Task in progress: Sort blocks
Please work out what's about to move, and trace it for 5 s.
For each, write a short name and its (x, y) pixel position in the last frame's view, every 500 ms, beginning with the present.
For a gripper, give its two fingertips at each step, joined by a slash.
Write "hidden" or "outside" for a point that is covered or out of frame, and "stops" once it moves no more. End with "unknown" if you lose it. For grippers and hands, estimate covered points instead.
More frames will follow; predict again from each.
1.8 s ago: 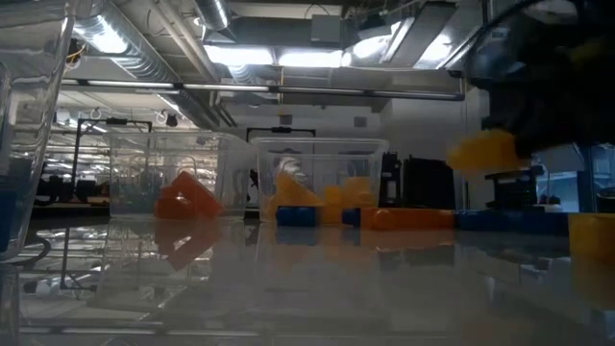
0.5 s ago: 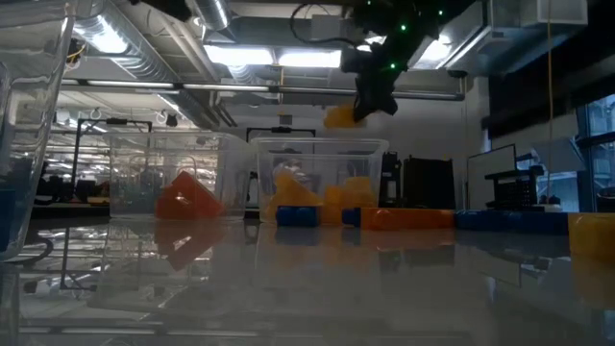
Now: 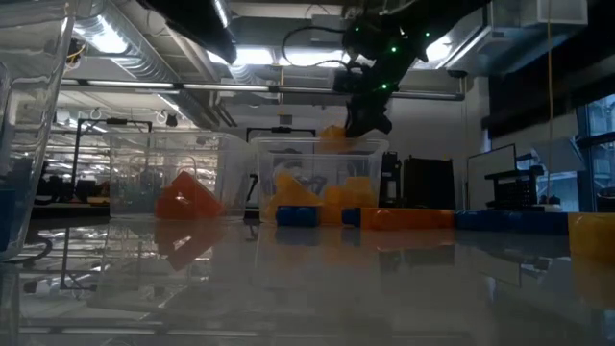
yellow block: (336, 139) (335, 179) (326, 186) (324, 187) stops
robot's right gripper: (343, 143)/(342, 140) (343, 148)/(341, 141) (369, 112)/(360, 110) (407, 118)/(382, 116) (399, 183)/(381, 176) (398, 202)/(382, 193) (406, 201)/(390, 192) (420, 209)/(405, 200) (403, 207)/(392, 196) (398, 224)/(388, 210) (397, 226)/(385, 213)

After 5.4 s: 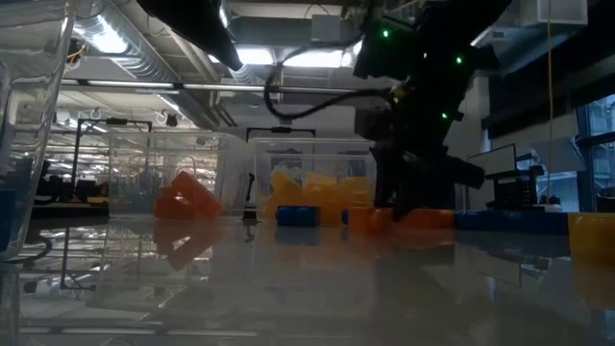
orange block: (370, 221) (367, 221) (366, 221) (364, 220) (361, 220) (357, 220) (355, 220) (355, 220) (355, 220) (355, 218) (355, 210)
robot's left gripper: (241, 67)/(239, 64) (242, 67)/(240, 64) (242, 67)/(240, 64) (242, 67)/(240, 64) (242, 67)/(240, 64) (241, 67)/(240, 64) (241, 67)/(240, 63) (304, 96)/(309, 87) (329, 153)/(338, 142) (329, 204)/(341, 196) (340, 216)/(352, 207)
robot's right gripper: (394, 219)/(378, 205) (387, 213)/(372, 200) (387, 215)/(369, 205) (386, 214)/(365, 202) (379, 211)/(357, 199) (362, 204)/(342, 190) (366, 206)/(347, 193) (385, 209)/(367, 198) (428, 151)/(413, 143) (442, 113)/(431, 106) (452, 129)/(438, 122)

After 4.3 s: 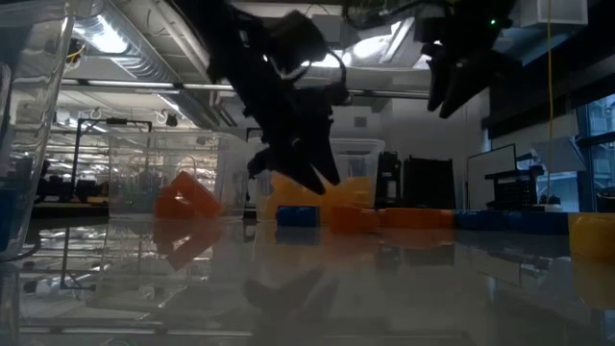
orange block: (355, 220) (355, 212) (355, 205) (360, 188) (340, 105) (242, 92) (209, 128) (213, 209) stops
robot's left gripper: (323, 191)/(335, 183) (336, 218)/(349, 209) (348, 210)/(350, 209) (355, 197)/(355, 197) (338, 106)/(338, 106) (233, 98)/(233, 98) (204, 130)/(205, 130) (197, 145)/(204, 148) stops
robot's right gripper: (441, 117)/(429, 110) (446, 121)/(434, 114) (458, 138)/(444, 130) (454, 137)/(441, 129) (466, 136)/(448, 134) (469, 129)/(450, 124) (526, 147)/(503, 148) outside/(604, 147) outside outside outside

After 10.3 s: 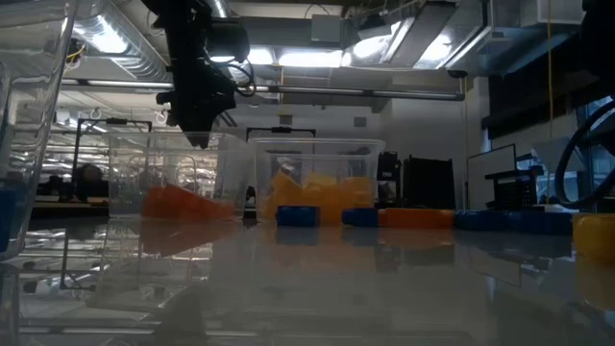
orange block: hidden hidden (610, 200) (476, 123) (302, 42) (223, 73) (210, 150) (202, 196) stops
robot's left gripper: (196, 145)/(204, 148) (196, 129)/(204, 130) (189, 82)/(196, 80) (178, 45)/(182, 36) (183, 28)/(185, 15) (200, 5)/outside (182, 2)/outside (185, 4)/outside outside (357, 38)/(356, 12) (496, 78)/(508, 64)
robot's right gripper: outside outside outside (484, 105)/(478, 101) (314, 36)/(318, 35) (234, 65)/(240, 64) (216, 98)/(225, 95) (229, 95)/(240, 91) (316, 57)/(313, 54) (407, 41)/(392, 38) (454, 4)/outside

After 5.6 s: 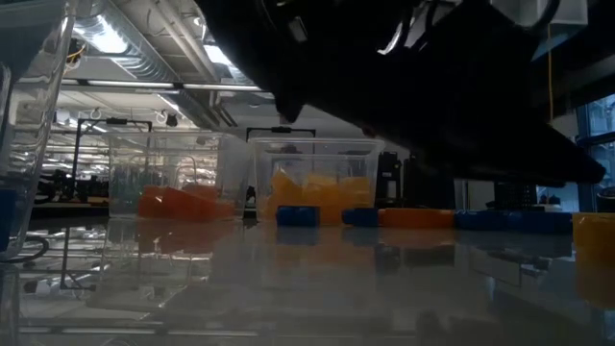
yellow block: (597, 237) (597, 237) (597, 237) (606, 239) hidden (605, 238) (605, 238) hidden (514, 113) (372, 124) (332, 136)
robot's left gripper: (563, 177)/(595, 173) (567, 201)/(613, 197) (574, 214)/outside (607, 230)/outside (580, 242)/outside (595, 225)/outside (607, 236)/outside (608, 201)/outside (464, 91)/(475, 90) (358, 113)/(363, 115) (313, 133)/(320, 136)

